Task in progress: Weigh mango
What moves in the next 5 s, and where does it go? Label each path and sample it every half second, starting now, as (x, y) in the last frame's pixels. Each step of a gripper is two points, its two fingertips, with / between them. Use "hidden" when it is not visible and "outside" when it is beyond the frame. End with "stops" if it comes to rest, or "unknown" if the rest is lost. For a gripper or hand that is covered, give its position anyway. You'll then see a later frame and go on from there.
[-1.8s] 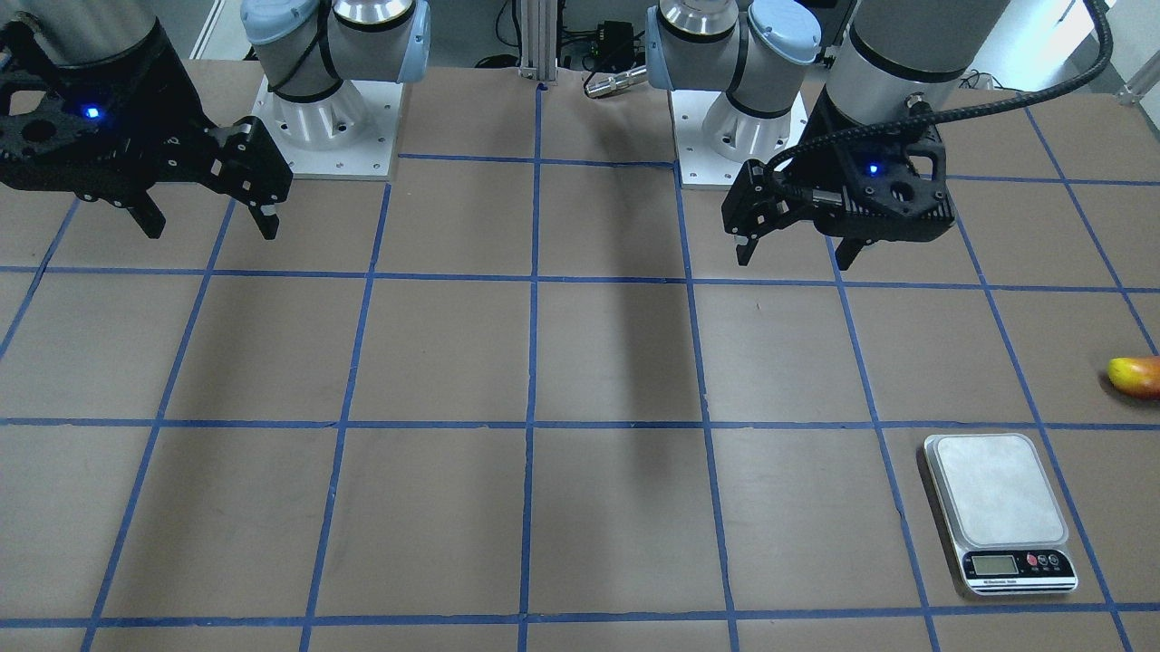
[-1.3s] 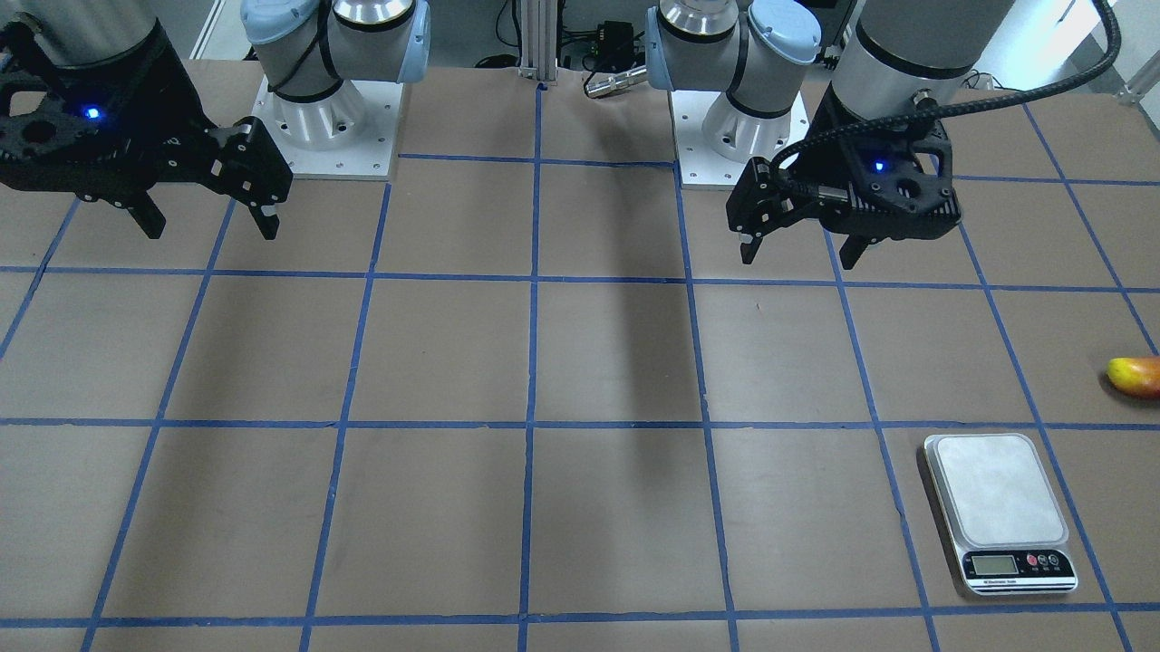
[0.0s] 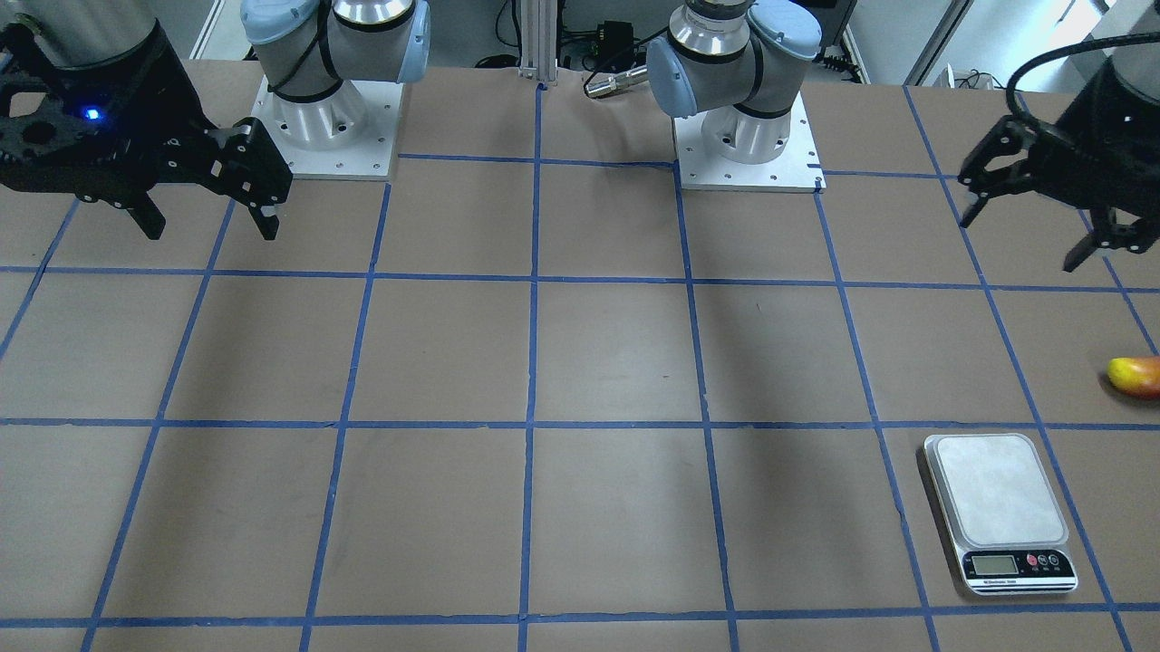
robot's left gripper: (1058, 264)/(965, 225) outside/(1130, 229) outside outside outside outside outside/(1140, 350) (1142, 406)/(1123, 354) (1148, 400)/(1135, 366) outside outside/(1155, 378)

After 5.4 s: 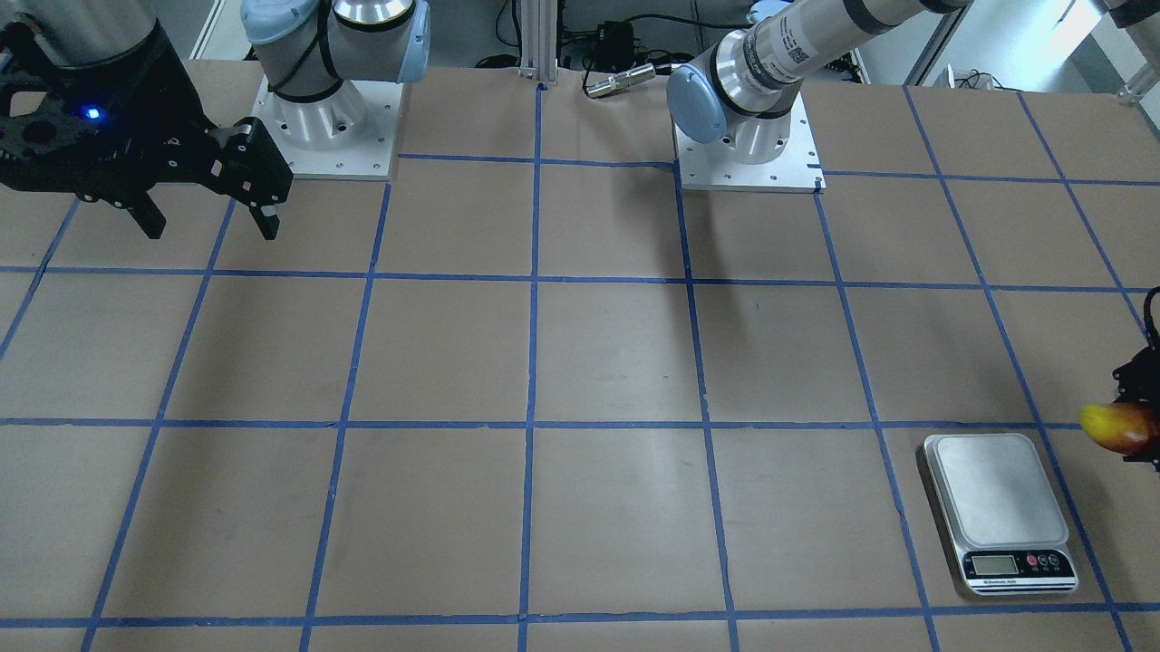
red-yellow mango: (1131, 427) (1096, 449) (1060, 470) (1031, 488) stops
robot's left gripper: (1125, 459)/(1106, 416) (1045, 502)/(1026, 457) (1020, 514)/(1003, 470) (1016, 518)/(999, 474) (1016, 524)/(994, 473) (1060, 513)/(1028, 448) (1140, 406)/(1088, 339) (1150, 281)/(1077, 223) (1064, 259)/(975, 215) (902, 259)/(810, 232) (845, 241)/(754, 230)

